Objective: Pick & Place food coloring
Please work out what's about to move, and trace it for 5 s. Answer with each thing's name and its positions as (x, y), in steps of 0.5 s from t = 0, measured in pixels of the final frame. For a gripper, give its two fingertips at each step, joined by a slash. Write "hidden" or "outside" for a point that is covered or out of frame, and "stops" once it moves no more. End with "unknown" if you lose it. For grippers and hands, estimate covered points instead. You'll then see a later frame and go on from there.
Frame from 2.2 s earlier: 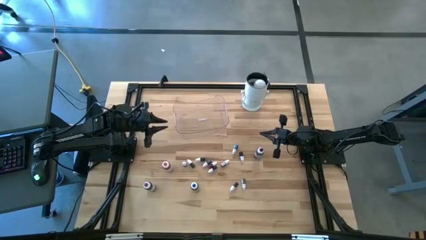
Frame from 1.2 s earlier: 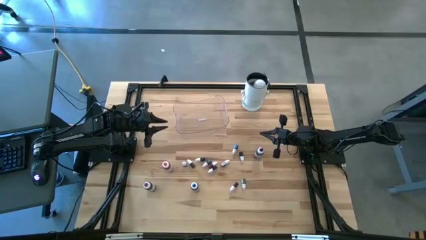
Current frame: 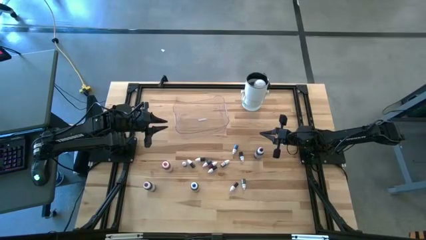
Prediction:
robot's left gripper: (168, 123)/(168, 127) (168, 123)/(168, 127) (168, 123)/(168, 127) (168, 123)/(168, 127) (169, 122)/(169, 127) (170, 112)/(170, 117) (184, 114)/(185, 118) (185, 108)/(186, 113) (185, 108)/(186, 112) (185, 109)/(186, 113) (187, 115)/(187, 120)

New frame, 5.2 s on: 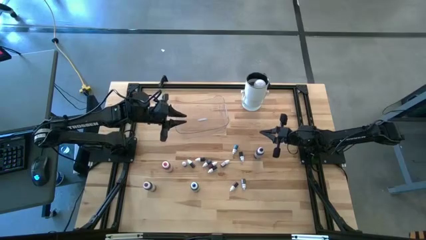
purple food coloring bottle: (259, 153) (259, 153) (259, 153) (259, 153) (259, 153) (259, 153) (259, 153) (257, 152) (253, 145) (238, 127) (214, 110)
robot's right gripper: (260, 131)/(260, 131) (264, 124)/(264, 124) (262, 133)/(262, 129) (259, 146)/(259, 141) (260, 152)/(259, 147) (260, 152)/(260, 147) (259, 151)/(259, 147) (258, 149)/(258, 147) (257, 140)/(257, 139) (239, 127)/(239, 126) (212, 106)/(213, 105)

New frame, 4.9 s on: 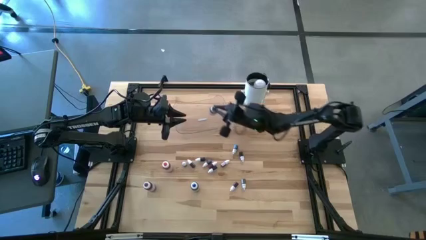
robot's left gripper: (186, 116)/(187, 120) (186, 116)/(187, 120) (186, 116)/(187, 120) (186, 116)/(187, 120) (186, 116)/(187, 120) (185, 116)/(185, 121) (171, 150)/(169, 154) (171, 161)/(170, 166) (170, 161)/(169, 166) stops
robot's right gripper: (213, 108)/(214, 106) (213, 104)/(214, 102) (217, 100)/(218, 99) (217, 101)/(219, 99) (215, 99)/(218, 96) (208, 118)/(209, 113) (210, 146)/(208, 140) stops

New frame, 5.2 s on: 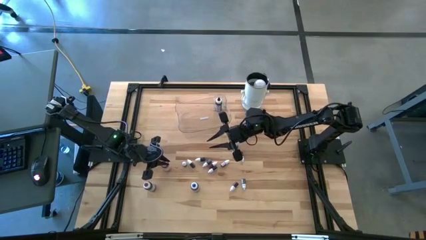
pink food coloring bottle: (166, 166) (166, 166) (166, 166) (166, 166) (166, 165) (166, 165) (172, 160) (180, 141) (194, 127) (210, 116) (217, 111)
robot's left gripper: (169, 163)/(169, 165) (171, 161)/(171, 165) (163, 156)/(162, 160) (166, 160)/(165, 164) (165, 158)/(165, 162) (165, 160)/(165, 160) (169, 157)/(169, 158) (173, 138)/(174, 140) (194, 109)/(195, 110) (215, 106)/(215, 107) (216, 108)/(217, 108)
robot's right gripper: (210, 147)/(208, 141) (210, 146)/(208, 141) (210, 146)/(208, 140) (210, 146)/(208, 141) (210, 146)/(208, 141) (210, 146)/(208, 141) (210, 146)/(208, 140) (218, 120)/(219, 115) (233, 112)/(235, 107) (237, 102)/(240, 97) (236, 103)/(239, 98)

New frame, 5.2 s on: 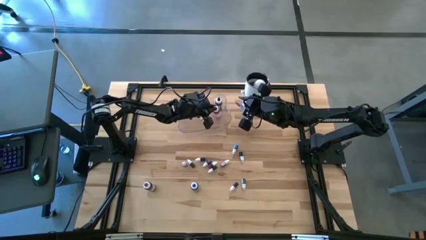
robot's left gripper: (216, 107)/(216, 108) (216, 107)/(217, 109) (215, 105)/(217, 109) (213, 114)/(213, 114) (217, 111)/(217, 111) (202, 112)/(202, 112) (171, 132)/(171, 132) (171, 147)/(171, 147) stops
robot's right gripper: (236, 103)/(239, 98) (236, 103)/(239, 98) (236, 103)/(239, 98) (235, 107)/(237, 102) (234, 107)/(236, 103) (233, 111)/(235, 106) (215, 141)/(213, 136) (207, 182)/(203, 177) (196, 191)/(189, 181) (195, 193)/(189, 185) (194, 189)/(188, 182)

